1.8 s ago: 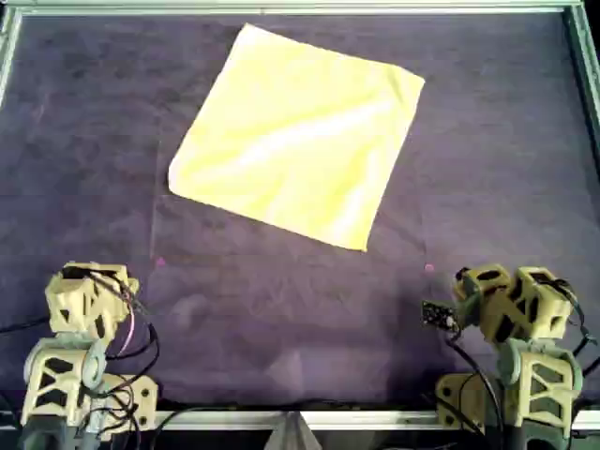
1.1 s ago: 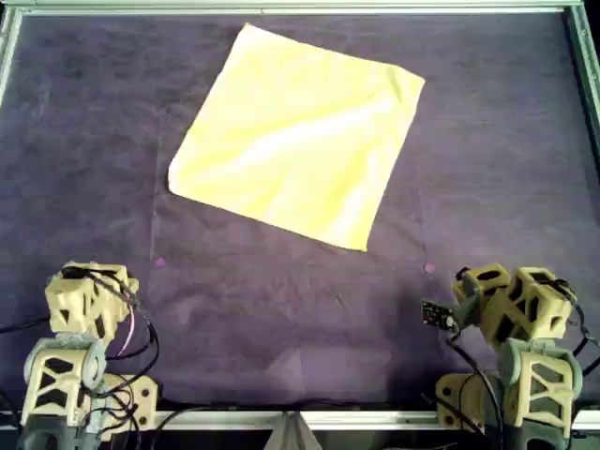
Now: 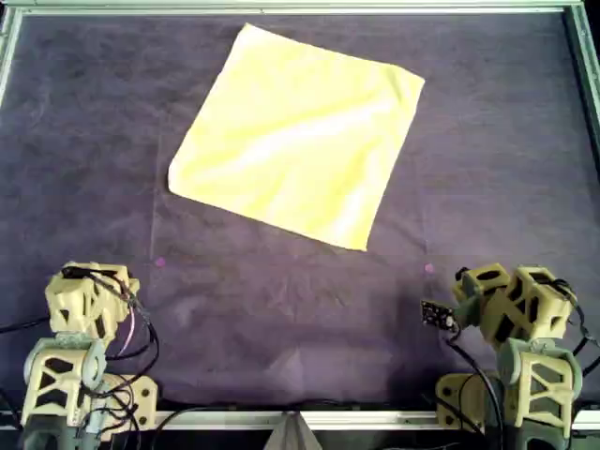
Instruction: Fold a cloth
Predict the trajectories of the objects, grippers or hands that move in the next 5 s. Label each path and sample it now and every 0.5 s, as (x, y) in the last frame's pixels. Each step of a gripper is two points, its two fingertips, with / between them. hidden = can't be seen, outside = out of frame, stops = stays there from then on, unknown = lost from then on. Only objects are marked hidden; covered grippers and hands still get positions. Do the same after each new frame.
left gripper: (122, 280)/(118, 285) (132, 247)/(127, 251) (147, 234)/(141, 239) (162, 221)/(154, 227) (175, 209)/(166, 216) (181, 202)/(169, 211) (186, 195)/(172, 206) (189, 187)/(173, 200) (188, 177)/(172, 192) (186, 181)/(173, 192) (183, 184)/(175, 190)
right gripper: (460, 270)/(457, 277) (463, 224)/(459, 233) (433, 236)/(433, 245) (402, 247)/(406, 257) (376, 255)/(383, 266) (365, 244)/(374, 258) (354, 233)/(366, 251) (348, 227)/(361, 247) (347, 227)/(361, 247) (348, 230)/(361, 247) (353, 237)/(361, 247)

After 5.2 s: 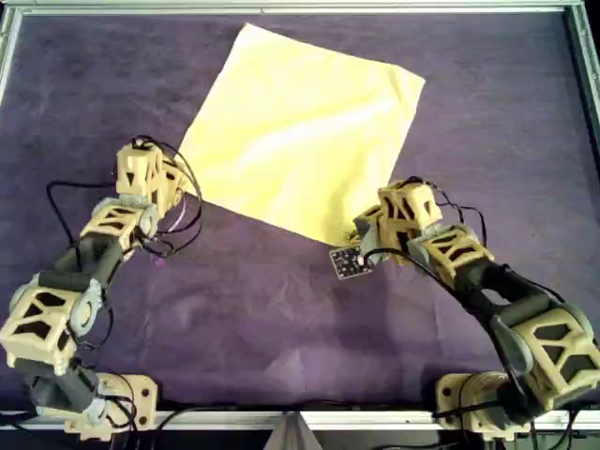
yellow cloth: (298, 140) (303, 156) (305, 157) (306, 152) (307, 143) (310, 127) (310, 121) stops
left gripper: (181, 185)/(176, 188) (190, 222)/(186, 226) (191, 222)/(186, 226) (196, 208)/(192, 212) (208, 181)/(203, 185) (214, 130)/(209, 134) (216, 105)/(211, 108) (218, 94)/(211, 102) (220, 87)/(211, 100) (220, 83)/(209, 100) (216, 90)/(206, 106)
right gripper: (355, 240)/(361, 247) (369, 244)/(373, 250) (385, 230)/(388, 236) (400, 209)/(403, 216) (407, 171)/(410, 178) (414, 115)/(415, 121) (415, 92)/(416, 98) (417, 83)/(417, 93) (420, 79)/(417, 92) (423, 72)/(419, 89) (430, 59)/(426, 78)

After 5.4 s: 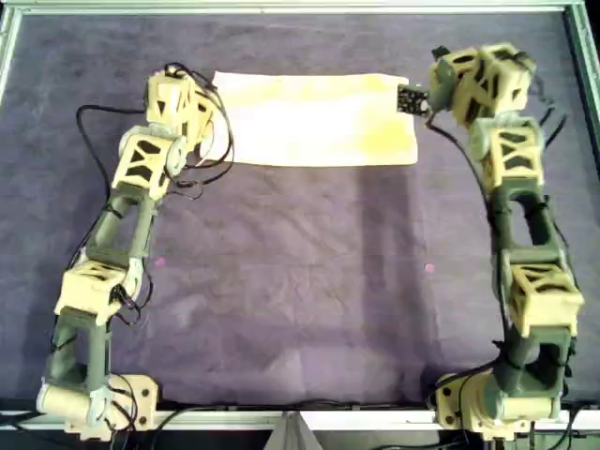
left gripper: (212, 96)/(203, 112) (212, 96)/(203, 112) (186, 108)/(177, 121) (118, 95)/(110, 108) (135, 183)/(128, 195) (153, 205)/(147, 216) (180, 185)/(171, 197) (206, 165)/(194, 179) (215, 150)/(202, 168) (220, 136)/(205, 160) (223, 128)/(207, 155)
right gripper: (435, 49)/(432, 69) (445, 54)/(442, 75) (464, 89)/(464, 110) (511, 143)/(502, 176) (485, 216)/(479, 240) (448, 219)/(445, 238) (435, 198)/(434, 217) (422, 178)/(423, 196) (412, 160)/(417, 180) (402, 143)/(412, 165) (397, 135)/(409, 157)

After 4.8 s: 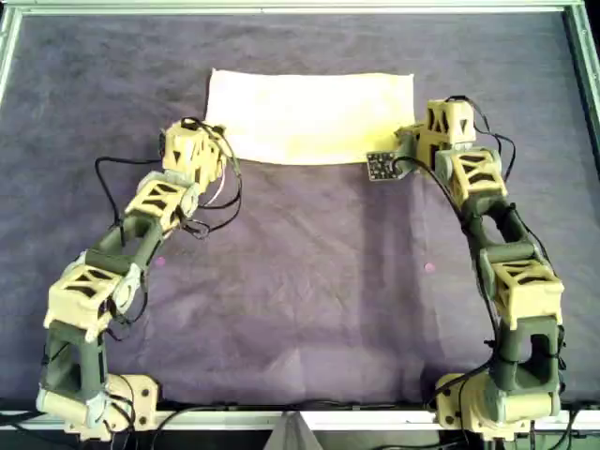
yellow cloth: (310, 119) (310, 119) (310, 120) (307, 128) (304, 146) (300, 167) (297, 187) (292, 205) (293, 215) (284, 220) (276, 222)
left gripper: (223, 127)/(207, 155) (223, 128)/(207, 155) (214, 148)/(208, 155) (207, 158)/(202, 164) (202, 178)/(197, 184) (197, 200)/(192, 206) (192, 221)/(188, 226) (188, 238)/(184, 244) (198, 247)/(190, 257) (187, 257)/(180, 268) (172, 244)/(166, 256)
right gripper: (397, 132)/(409, 157) (397, 139)/(409, 157) (405, 150)/(409, 157) (406, 154)/(410, 161) (406, 171)/(410, 178) (407, 191)/(410, 199) (407, 214)/(411, 223) (407, 244)/(412, 254) (412, 247)/(417, 264) (419, 251)/(419, 271) (417, 258)/(418, 277)

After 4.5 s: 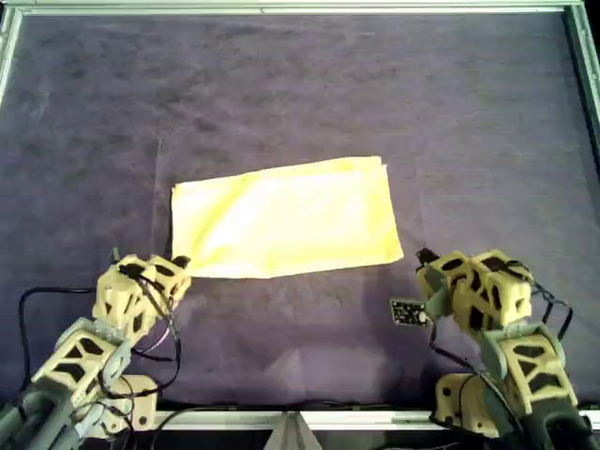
yellow cloth: (284, 220) (276, 222) (268, 223) (265, 227) (264, 227) (264, 227) (264, 227) (264, 226) (273, 226) (279, 228) (284, 230)
left gripper: (187, 257)/(180, 268) (172, 244)/(166, 256) (157, 232)/(152, 245) (161, 245)/(155, 258) (161, 247)/(156, 260) (161, 247)/(156, 260) (161, 247)/(156, 260) (161, 247)/(156, 260) (161, 247)/(156, 260) (134, 229)/(134, 243) (100, 208)/(106, 222)
right gripper: (419, 251)/(419, 271) (417, 258)/(418, 277) (415, 265)/(417, 283) (411, 269)/(414, 286) (394, 264)/(398, 284) (385, 267)/(392, 286) (370, 266)/(380, 281) (357, 253)/(367, 266) (372, 243)/(378, 251) (374, 228)/(377, 234) (369, 210)/(372, 216)

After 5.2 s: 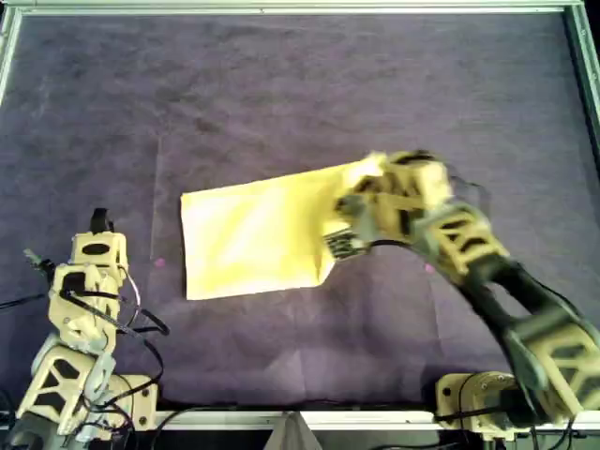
yellow cloth: (277, 231) (248, 225) (233, 233) stops
left gripper: (100, 208)/(106, 222) (100, 208)/(106, 222) (100, 208)/(106, 222) (100, 208)/(106, 222) (100, 208)/(106, 222) (100, 208)/(106, 222) (94, 201)/(101, 215) (95, 202)/(101, 216) (92, 212)/(97, 227) (106, 224)/(107, 235) (112, 257)/(110, 265)
right gripper: (337, 203)/(340, 209) (245, 201)/(247, 206) (191, 245)/(193, 251) (207, 225)/(212, 235) (223, 205)/(231, 220) (325, 163)/(332, 181) (419, 185)/(426, 199) (475, 213)/(475, 224) (476, 233)/(472, 242) (479, 228)/(475, 235) (464, 260)/(459, 267)

